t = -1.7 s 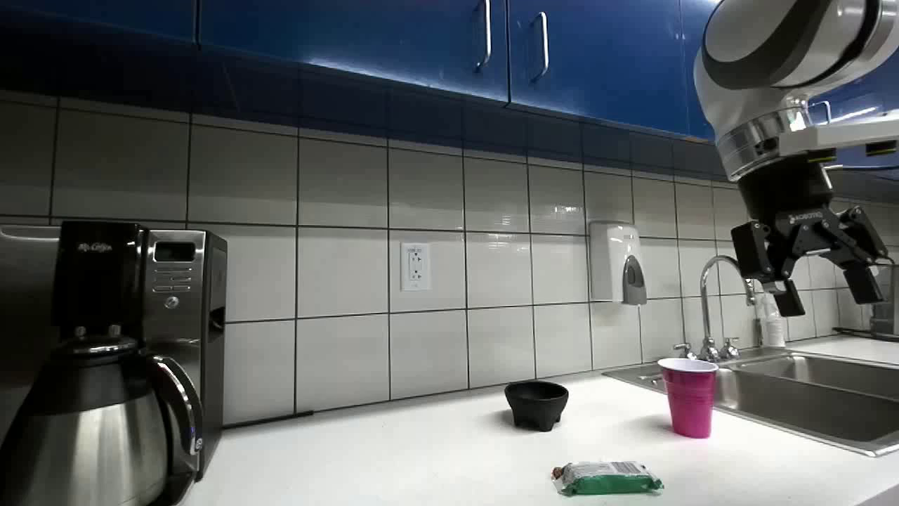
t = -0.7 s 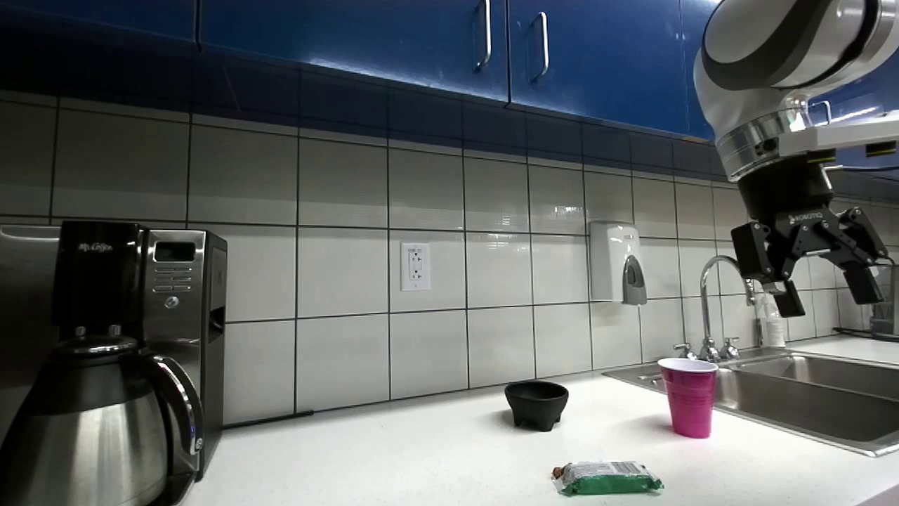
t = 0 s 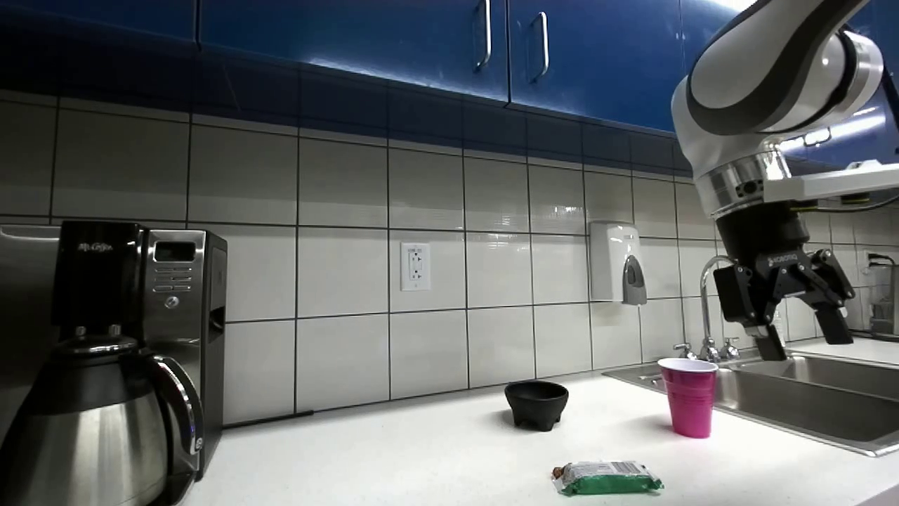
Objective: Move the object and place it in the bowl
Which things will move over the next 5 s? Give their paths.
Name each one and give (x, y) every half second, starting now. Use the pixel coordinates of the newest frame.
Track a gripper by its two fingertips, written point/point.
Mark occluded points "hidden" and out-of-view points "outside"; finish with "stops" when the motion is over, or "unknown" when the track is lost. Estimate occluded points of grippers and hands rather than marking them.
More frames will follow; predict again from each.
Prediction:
gripper: (835, 343)/(779, 359) (799, 377)/(757, 399) (752, 391)/(734, 418) (700, 396)/(704, 424) (661, 407)/(679, 436) (631, 421)/(654, 452) (611, 447)/(635, 481) (608, 457)/(633, 493) (608, 457)/(633, 493) (600, 455)/(624, 491) (597, 458)/(619, 493)

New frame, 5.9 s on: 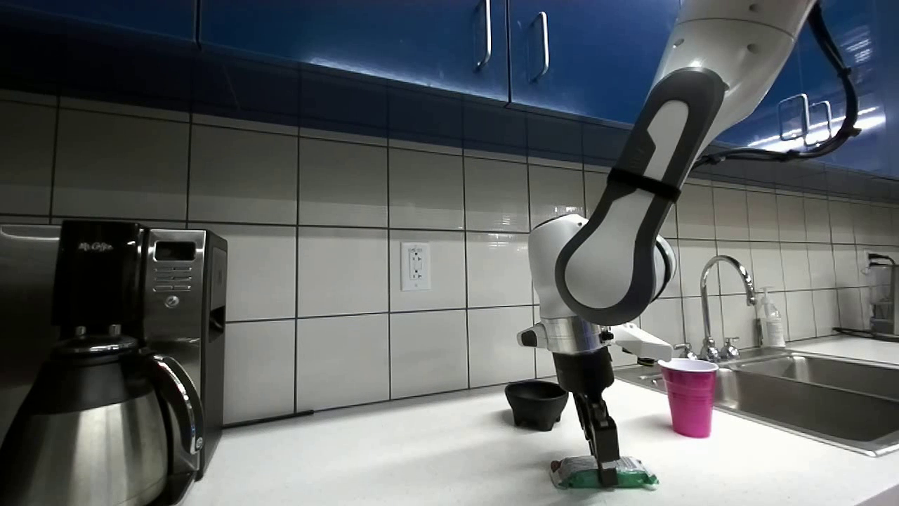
green and silver snack bar: (603, 472) (597, 450) (596, 420) (595, 397) (591, 381) (586, 369) (573, 374) (562, 378) (554, 385) (546, 391) (547, 391)
gripper: (600, 466)/(609, 481) (592, 444)/(600, 458) (592, 417)/(595, 428) (596, 393)/(596, 402) (595, 371)/(593, 378) (589, 368)/(585, 376) (578, 374)/(573, 380) (566, 377)/(559, 383) (560, 384)/(553, 390) (556, 379)/(545, 388) (555, 371)/(537, 385)

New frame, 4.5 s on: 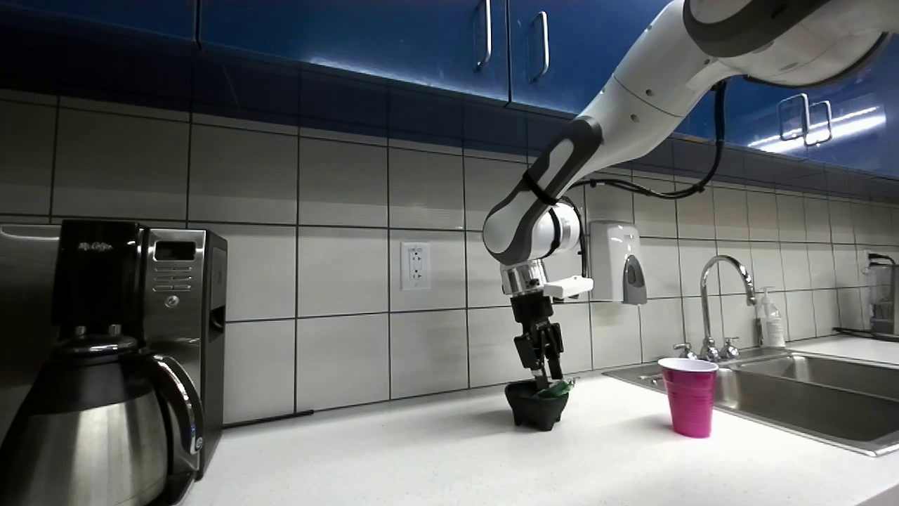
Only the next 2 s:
gripper: (556, 379)/(545, 388) (555, 371)/(538, 385) (557, 364)/(540, 379) (592, 359)/(574, 376) (648, 381)/(625, 401)

